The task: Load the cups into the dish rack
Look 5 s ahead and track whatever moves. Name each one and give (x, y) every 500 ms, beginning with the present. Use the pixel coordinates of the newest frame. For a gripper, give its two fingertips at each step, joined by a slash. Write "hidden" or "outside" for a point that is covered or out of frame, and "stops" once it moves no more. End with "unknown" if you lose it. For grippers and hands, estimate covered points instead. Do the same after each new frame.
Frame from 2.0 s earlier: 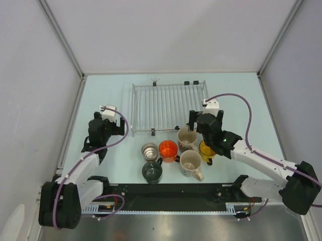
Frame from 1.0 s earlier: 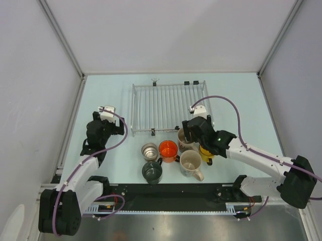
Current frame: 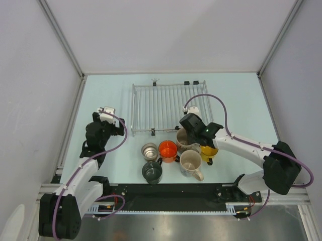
cream mug with coral pattern: (186, 140) (188, 129) (178, 125) (162, 119) (154, 117) (148, 118) (146, 115) (144, 105) (142, 89) (147, 90) (147, 90)
robot's left gripper: (107, 117)/(124, 121) (107, 115)/(124, 120) (115, 112)/(131, 120) (138, 118)/(144, 128) (141, 121)/(141, 129) (141, 122)/(141, 129) (136, 116)/(140, 122) (132, 100)/(142, 106) (134, 85)/(146, 90) (140, 87)/(152, 94) (139, 86)/(153, 94)
robot's right gripper: (192, 136)/(195, 136) (194, 125)/(196, 125) (184, 120)/(185, 120) (164, 114)/(165, 115) (157, 115)/(157, 115) (149, 117)/(149, 117) (156, 113)/(158, 115) (173, 108)/(182, 107) (177, 114)/(189, 112) (176, 117)/(189, 114) (177, 119)/(189, 117)

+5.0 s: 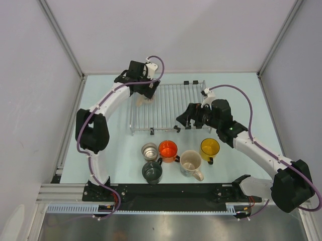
cream mug with blue pattern: (191, 164) (191, 164) (191, 164) (191, 164) hidden (191, 164) (195, 161) (183, 136) (175, 128) (168, 125) (162, 126)
robot's left gripper: (139, 86)/(153, 94) (134, 82)/(148, 90) (128, 99)/(143, 111) (131, 111)/(144, 123) (131, 114)/(144, 125) (129, 112)/(143, 124) (133, 116)/(146, 128) (146, 124)/(152, 140) (152, 130)/(154, 144) (155, 126)/(157, 138) (156, 125)/(157, 135)
robot's right gripper: (177, 119)/(189, 117) (176, 121)/(189, 118) (170, 139)/(186, 130) (180, 163)/(196, 153) (178, 167)/(190, 159) (180, 165)/(184, 163) (182, 162)/(184, 161) (181, 135)/(183, 134) (177, 125)/(177, 125) (175, 121)/(175, 121) (169, 122)/(168, 122)

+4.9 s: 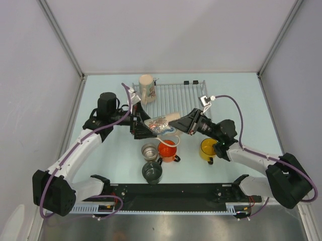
cream mug with blue pattern: (163, 126) (160, 126) (156, 125) (155, 125) (165, 104) (175, 94) stops
robot's left gripper: (156, 125)/(157, 135) (155, 126)/(156, 133) (152, 122)/(153, 129) (149, 121)/(151, 129) (156, 101)/(165, 108) (167, 91)/(177, 99) (169, 89)/(179, 96) (167, 87)/(179, 96) (173, 85)/(185, 94) (174, 79)/(186, 88) (161, 72)/(175, 82)
robot's right gripper: (169, 122)/(169, 122) (164, 123)/(164, 123) (165, 121)/(165, 121) (177, 110)/(177, 111) (180, 111)/(184, 109) (182, 120)/(189, 118) (182, 125)/(189, 122) (181, 127)/(189, 125) stops

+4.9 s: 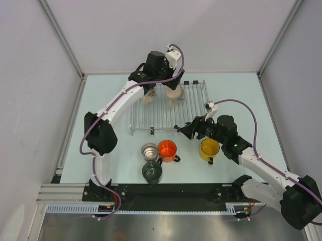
cream mug with coral pattern: (147, 89) (147, 89) (147, 89) (147, 89) (147, 89) (147, 89) (148, 89) (148, 91) (149, 95) (151, 101) (151, 102)
cream mug with blue pattern: (176, 93) (178, 91) (180, 88) (182, 87) (182, 87) (182, 87) (182, 87) (182, 90) (183, 95) (186, 100) (186, 101)
orange mug: (168, 151) (168, 151) (168, 151) (168, 151) (168, 151) (168, 151) (168, 151) (168, 151) (169, 154) (172, 158) (172, 159)
wire dish rack: (170, 107) (170, 107) (170, 107) (170, 107) (170, 107) (170, 107) (170, 107) (170, 109) (171, 114) (174, 120) (174, 120)
robot's left gripper: (165, 73)/(179, 82) (163, 86)/(176, 97) (170, 94)/(182, 103) (154, 96)/(167, 106) (138, 110)/(150, 118) (123, 106)/(137, 112) (124, 109)/(137, 115) (131, 115)/(133, 116) (131, 123)/(133, 124) (132, 129)/(136, 132) (130, 124)/(140, 133)
robot's right gripper: (180, 129)/(188, 126) (180, 129)/(188, 126) (181, 127)/(189, 125) (187, 126)/(195, 124) (187, 110)/(197, 110) (206, 107)/(214, 108) (210, 113)/(212, 113) (209, 116)/(211, 116) (210, 124)/(212, 124) (213, 128)/(218, 129) (210, 120)/(228, 124)

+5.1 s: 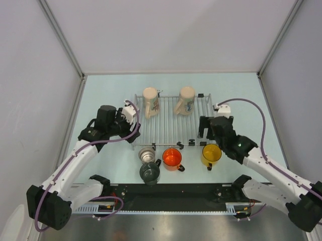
orange mug: (172, 159) (172, 159) (172, 159) (172, 159) (172, 156) (173, 148) (167, 130) (155, 120) (149, 113) (146, 109) (142, 107)
robot's left gripper: (130, 124)/(140, 134) (131, 126)/(141, 136) (130, 126)/(140, 136) (130, 126)/(139, 135) (129, 124)/(141, 135) (138, 123)/(145, 131) (147, 133)/(150, 146) (150, 137)/(151, 148) (150, 130)/(153, 139) (150, 125)/(152, 128) (145, 121)/(145, 121)
robot's right gripper: (200, 127)/(218, 127) (172, 163)/(186, 151) (163, 170)/(175, 158) (165, 164)/(169, 161) (168, 163)/(168, 163) (175, 146)/(175, 146) (172, 133)/(172, 133) (159, 116)/(159, 116) (152, 113)/(152, 113) (152, 109)/(152, 109) (146, 113)/(146, 113)

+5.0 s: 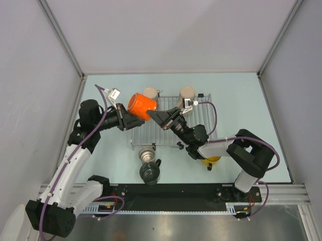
cream mug with blue pattern: (186, 101) (186, 101) (186, 101) (186, 101) (186, 101) (187, 100) (187, 100) (190, 100) (193, 100) stops
orange mug: (142, 107) (144, 114) (151, 108) (159, 108) (167, 107) (168, 99) (169, 98) (172, 105) stops
robot's left gripper: (145, 121)/(145, 121) (143, 127)/(144, 128) (148, 119)/(149, 121) (159, 121)/(160, 122) (160, 116)/(162, 117) (163, 107)/(164, 108) (162, 106)/(164, 107) (166, 113)/(167, 114) (169, 113)/(170, 114) (169, 113)/(171, 114) (168, 114)/(177, 120)
robot's right gripper: (146, 113)/(146, 113) (147, 123)/(147, 123) (164, 140)/(165, 137) (183, 130)/(188, 124) (182, 135)/(189, 130) (183, 140)/(190, 135) stops

